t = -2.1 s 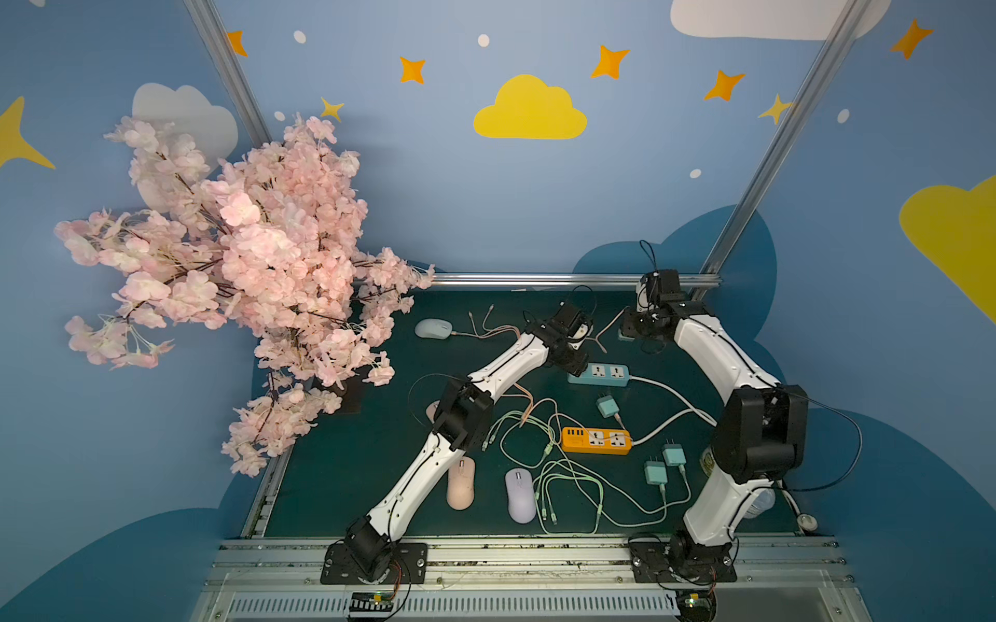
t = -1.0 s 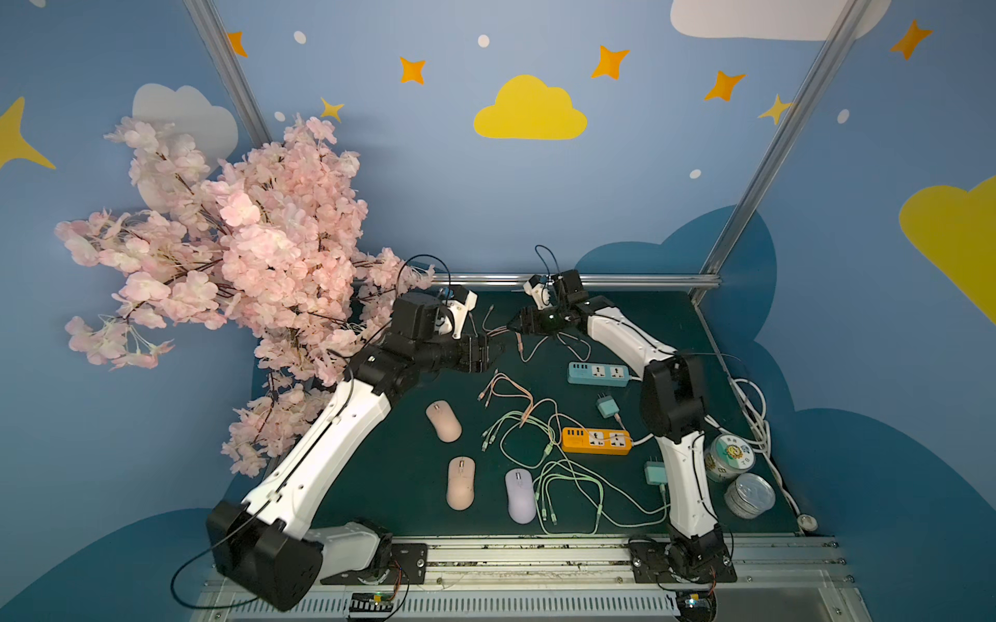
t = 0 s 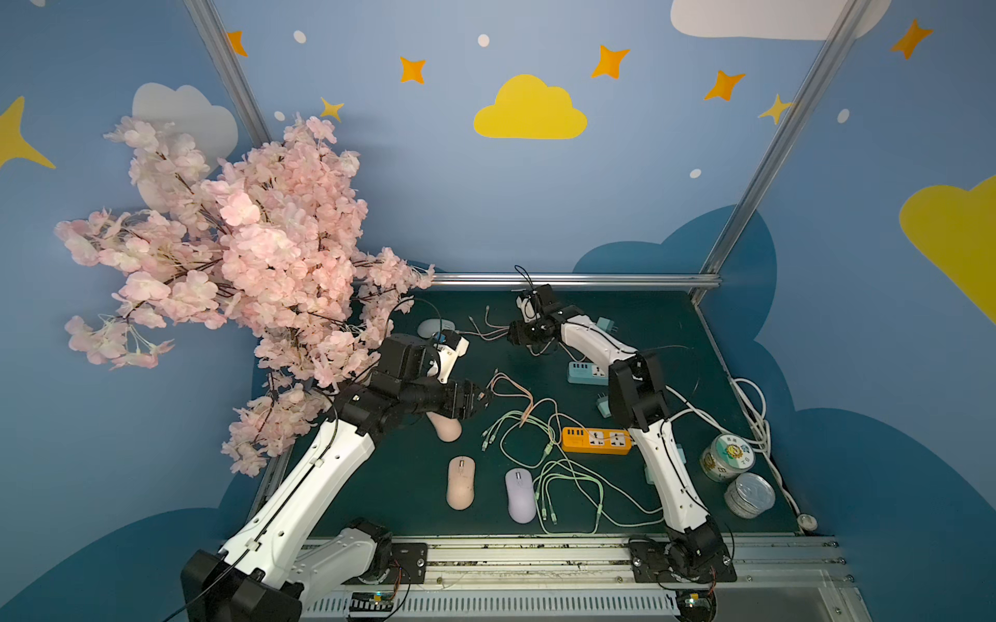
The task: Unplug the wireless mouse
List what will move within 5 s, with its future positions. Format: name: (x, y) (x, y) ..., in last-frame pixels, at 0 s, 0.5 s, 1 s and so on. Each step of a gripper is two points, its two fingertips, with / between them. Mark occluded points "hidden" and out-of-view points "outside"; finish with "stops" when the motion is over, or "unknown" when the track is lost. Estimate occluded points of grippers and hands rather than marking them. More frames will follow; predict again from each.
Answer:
light blue wireless mouse: (436, 328) (438, 328) (439, 328) (439, 328) (439, 328) (464, 331) (543, 337) (550, 339) (558, 354) (549, 345) (531, 342)
pink multi-head charging cable: (517, 333) (519, 333) (523, 333) (527, 335) (524, 337) (540, 339) (559, 314) (562, 311) (566, 295) (558, 286) (559, 296)
left gripper: (489, 403)/(489, 392) (492, 401)/(492, 390) (495, 399)/(495, 388) (496, 398)/(496, 387) (496, 395)/(496, 385) (504, 392)/(504, 376) (528, 373)/(526, 359) (536, 366)/(533, 355) (549, 369)/(544, 359) (546, 373)/(542, 362) (538, 367)/(537, 355)
right gripper: (506, 341)/(507, 330) (513, 341)/(514, 330) (516, 335)/(518, 324) (520, 327)/(522, 316) (516, 336)/(518, 326) (538, 333)/(538, 328) (566, 299)/(566, 294) (570, 296)/(570, 291) (573, 281)/(573, 276) (560, 271)/(560, 266) (560, 275)/(560, 270)

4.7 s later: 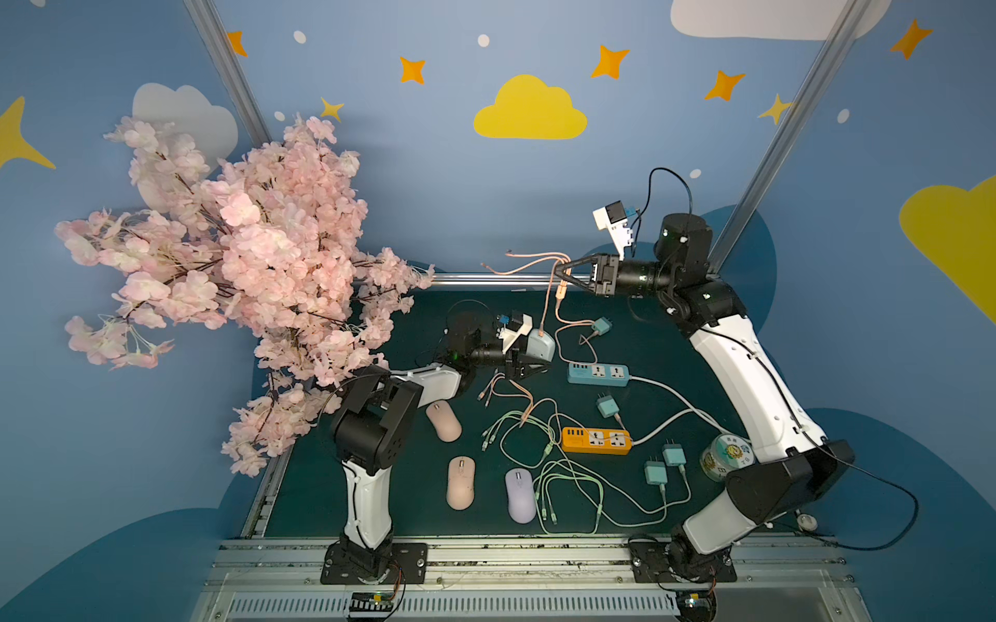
light blue wireless mouse: (540, 345) (525, 341) (521, 341) (522, 345) (523, 348) (523, 353) (512, 361) (503, 368) (498, 378) (495, 381) (493, 387)
pink multi-head charging cable: (556, 286) (561, 302) (562, 321) (559, 341) (557, 361) (557, 362) (543, 341) (521, 315) (492, 286) (517, 311) (529, 330)
left gripper: (545, 370)/(542, 359) (534, 365)/(533, 352) (530, 364)/(528, 349) (529, 364)/(523, 347) (528, 364)/(518, 345) (529, 367)/(518, 350) (518, 375)/(507, 359) (512, 383)/(499, 369) (510, 392)/(493, 379) (507, 395)/(489, 384) (506, 400)/(486, 389)
right gripper: (556, 272)/(556, 267) (564, 277)/(564, 272) (558, 290)/(558, 285) (546, 307)/(546, 302) (534, 323)/(534, 319) (532, 325)/(532, 320) (542, 280)/(542, 275) (521, 256)/(521, 251) (503, 224)/(503, 219) (515, 288)/(515, 283) (556, 320)/(557, 308)

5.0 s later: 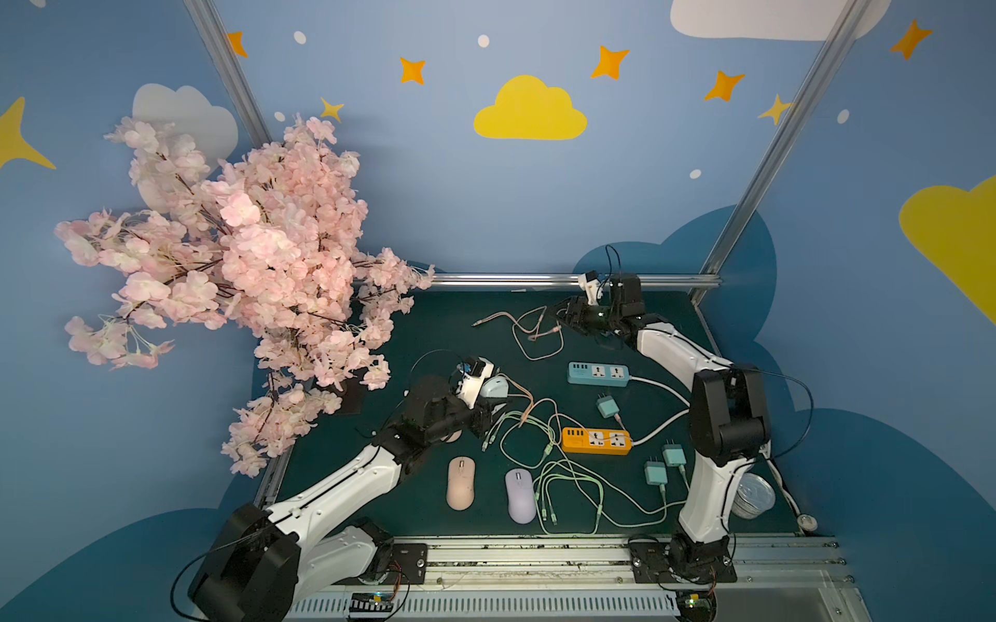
light blue wireless mouse: (493, 387) (493, 367) (465, 348) (442, 333) (442, 333) (442, 333) (445, 337) (449, 348) (447, 378) (444, 384) (444, 386)
left gripper: (506, 400)/(486, 389) (506, 383)/(487, 373) (499, 371)/(499, 354) (489, 359)/(505, 337) (468, 341)/(483, 329) (449, 324)/(463, 320) (442, 324)/(457, 321) (439, 336)/(457, 332) (442, 366)/(462, 363) (461, 387)/(470, 381) (487, 407)/(482, 397)
right gripper: (556, 320)/(557, 308) (590, 411)/(595, 397) (588, 422)/(593, 409) (587, 431)/(592, 418) (588, 430)/(592, 417) (589, 429)/(594, 417) (590, 429)/(595, 417) (590, 429)/(595, 416) (593, 427)/(598, 415) (599, 417)/(603, 404) (605, 404)/(610, 392)

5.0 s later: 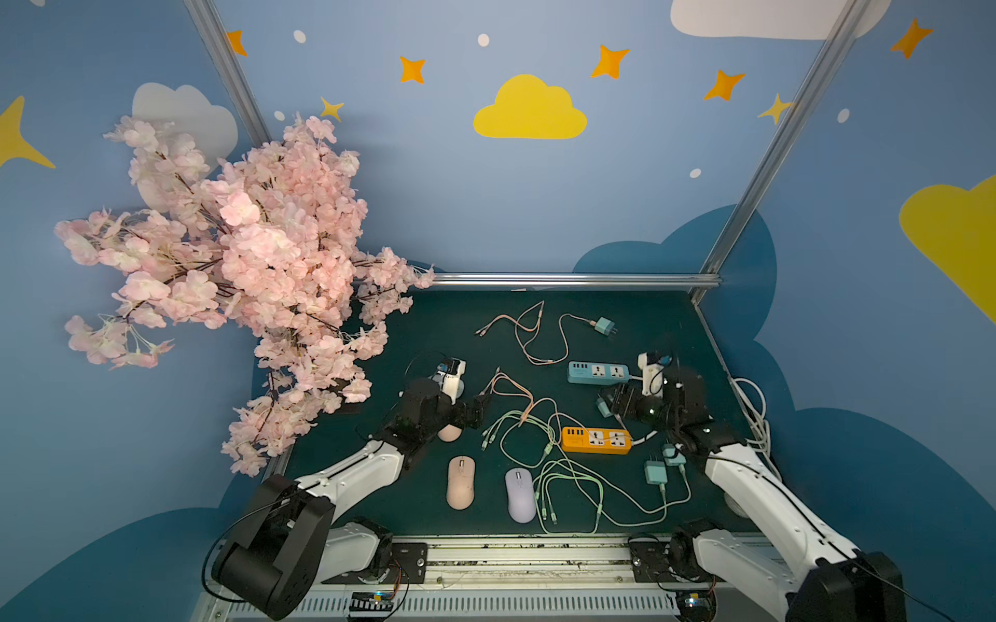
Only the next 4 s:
left gripper: (487, 407)/(482, 397) (467, 409)/(464, 397) (445, 413)/(442, 401) (429, 412)/(426, 400) (427, 408)/(424, 395) (430, 403)/(426, 391) stops
right gripper: (605, 404)/(610, 392) (629, 408)/(632, 395) (634, 410)/(638, 398) (622, 412)/(626, 399) (618, 410)/(622, 398) (621, 407)/(624, 395) (625, 400)/(629, 388) stops

